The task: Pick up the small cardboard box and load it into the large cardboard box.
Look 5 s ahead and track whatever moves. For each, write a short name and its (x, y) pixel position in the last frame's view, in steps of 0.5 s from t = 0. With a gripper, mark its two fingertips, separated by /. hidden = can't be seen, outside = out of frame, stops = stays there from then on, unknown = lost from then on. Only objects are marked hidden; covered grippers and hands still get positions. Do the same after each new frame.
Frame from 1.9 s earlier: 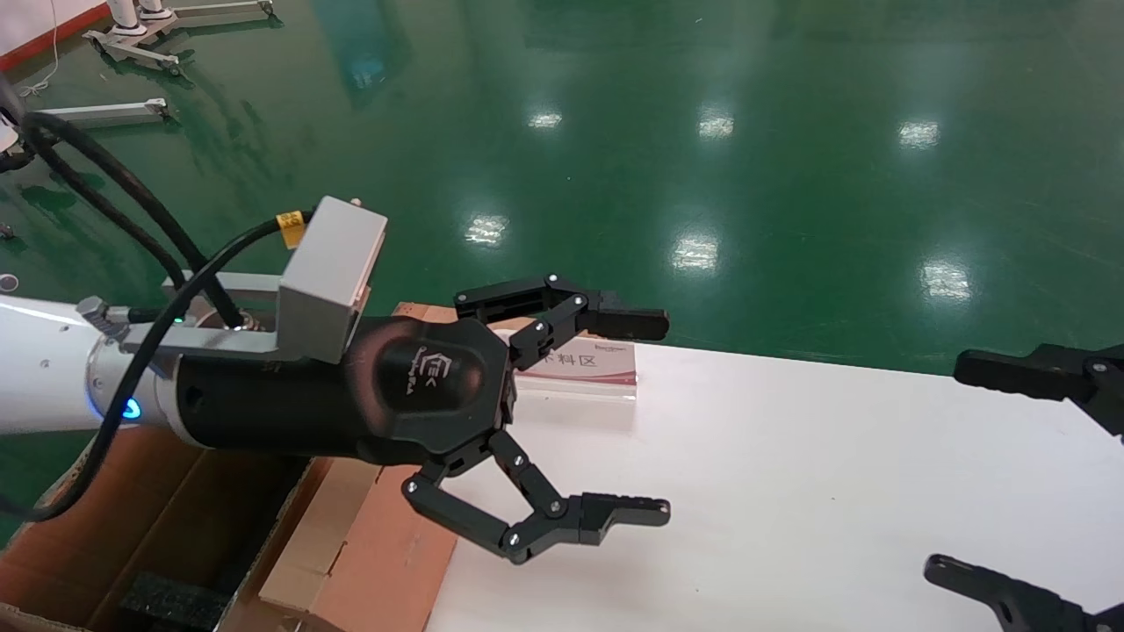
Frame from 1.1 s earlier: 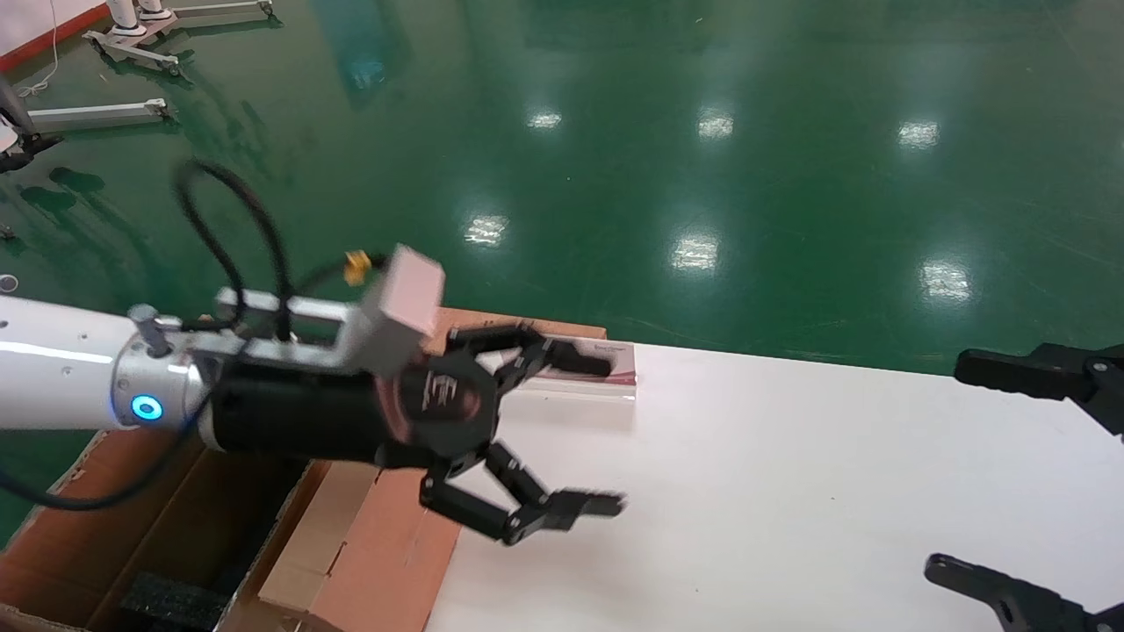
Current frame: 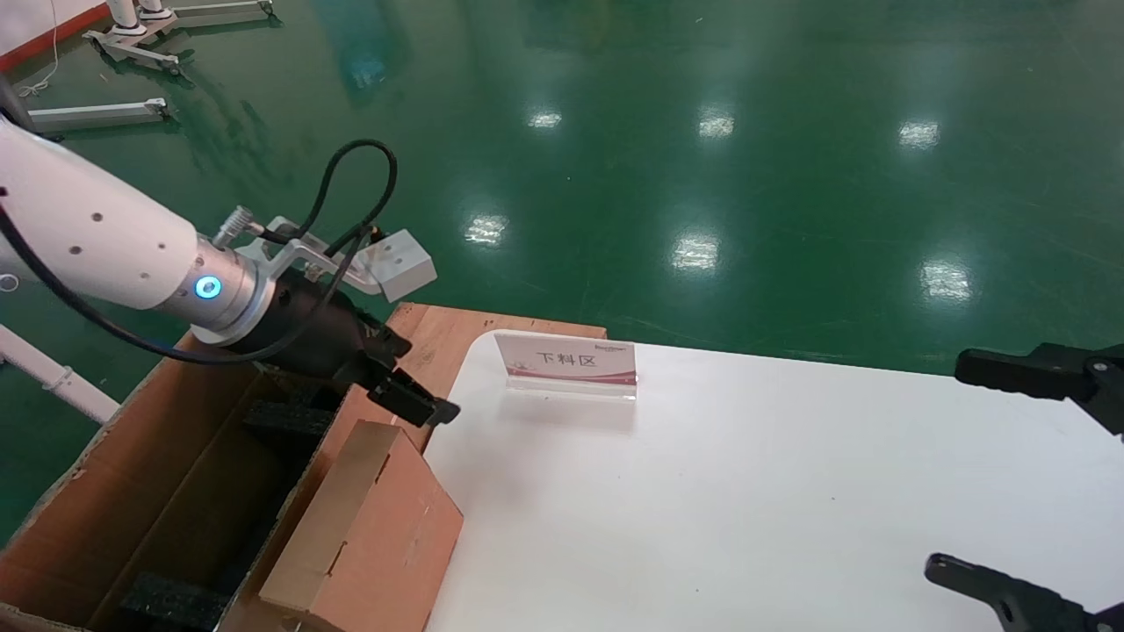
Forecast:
small cardboard box: (362, 541) (362, 541) (362, 541) (362, 541) (362, 541) (362, 541) (360, 539) (358, 535) (379, 421) (283, 239) (215, 324)
robot's left gripper: (458, 411)/(428, 356) (436, 434)/(402, 381) (409, 465)/(374, 411) (393, 503)/(359, 448) (387, 531)/(354, 473) (387, 530)/(355, 473) (387, 525)/(361, 479) (385, 513)/(372, 490) (386, 394)/(380, 386) (298, 240)/(291, 235) (225, 266)/(218, 262)
robot's right gripper: (937, 576)/(957, 364) (937, 576)/(957, 364) (937, 576)/(957, 364) (937, 576)/(957, 364) (937, 575)/(957, 363) (934, 570)/(954, 366) (915, 535)/(932, 383) (899, 483)/(907, 417) (898, 456)/(899, 440) stops

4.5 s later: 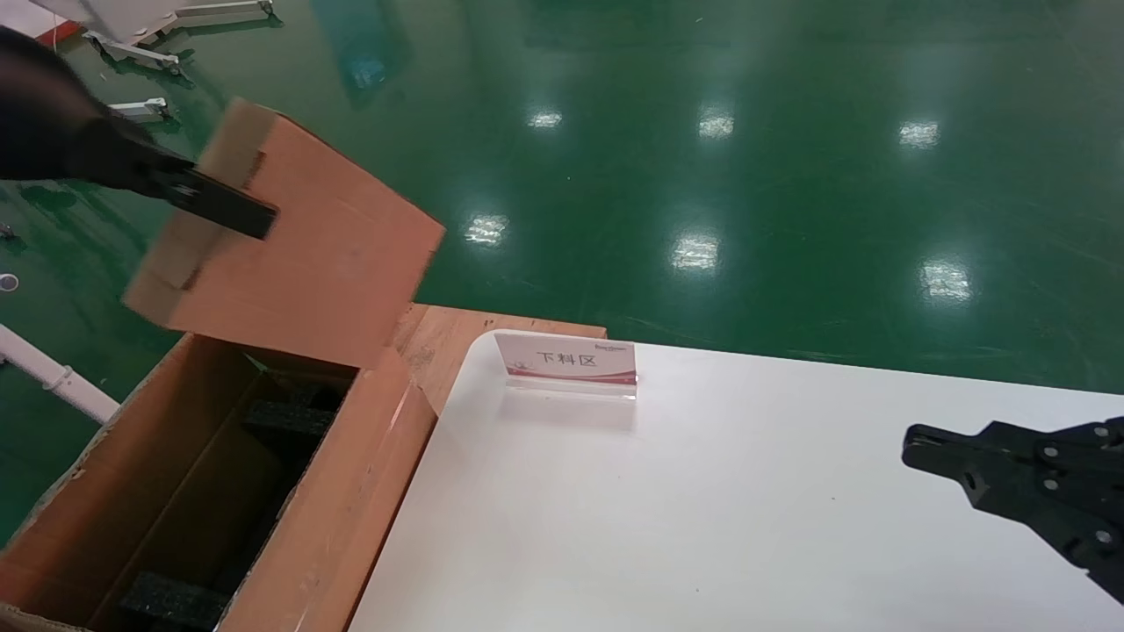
small cardboard box: (283, 239) (215, 324) (147, 408) (106, 498) (116, 511) (125, 473) (136, 447) (151, 459) stops
robot's left gripper: (298, 240)/(291, 235) (225, 266)/(218, 262) (159, 373)/(152, 369) (113, 468)/(107, 464) (122, 483)/(116, 480) (142, 442)/(136, 439) (151, 415)/(145, 412) (166, 428)/(160, 425) (170, 436)/(164, 433) (173, 436)/(158, 430) (180, 440)/(146, 424)
robot's right gripper: (898, 453)/(899, 443) (897, 460)/(900, 437) (901, 494)/(911, 409) (919, 545)/(937, 378) (936, 573)/(955, 364) stops

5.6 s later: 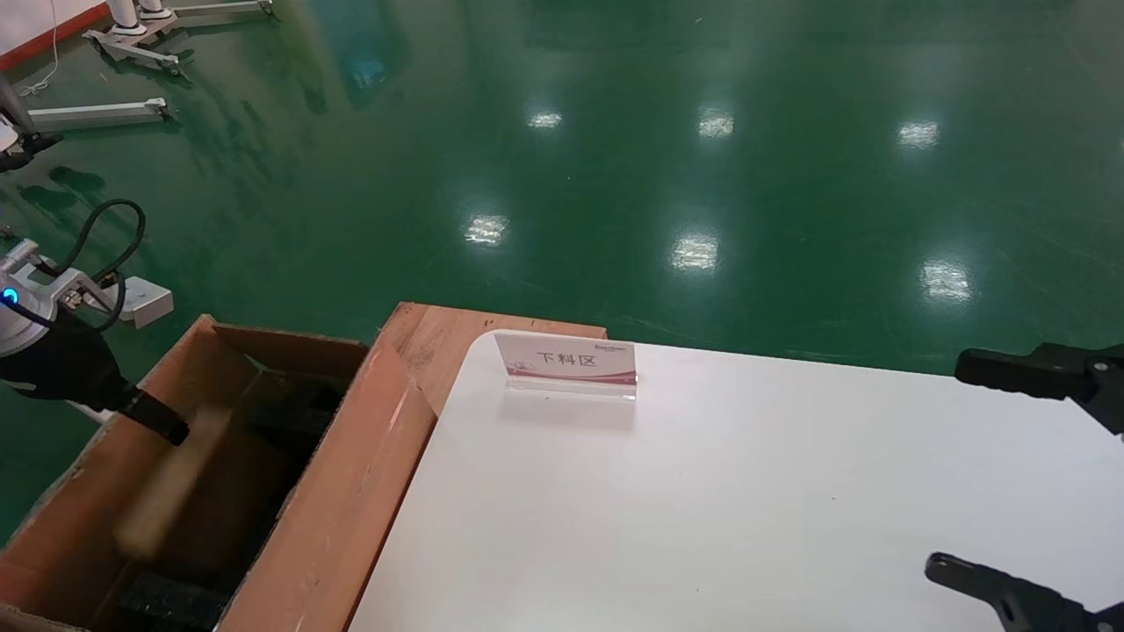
small cardboard box: (202, 493) (232, 522) (242, 532) stops
robot's left gripper: (193, 431)/(142, 402) (306, 361)/(273, 320) (420, 296)/(397, 244) (533, 345)/(516, 285) (636, 407)/(626, 328) (688, 457)/(684, 345) (672, 504)/(675, 352) (651, 522)/(656, 357) (656, 518)/(660, 356) stops

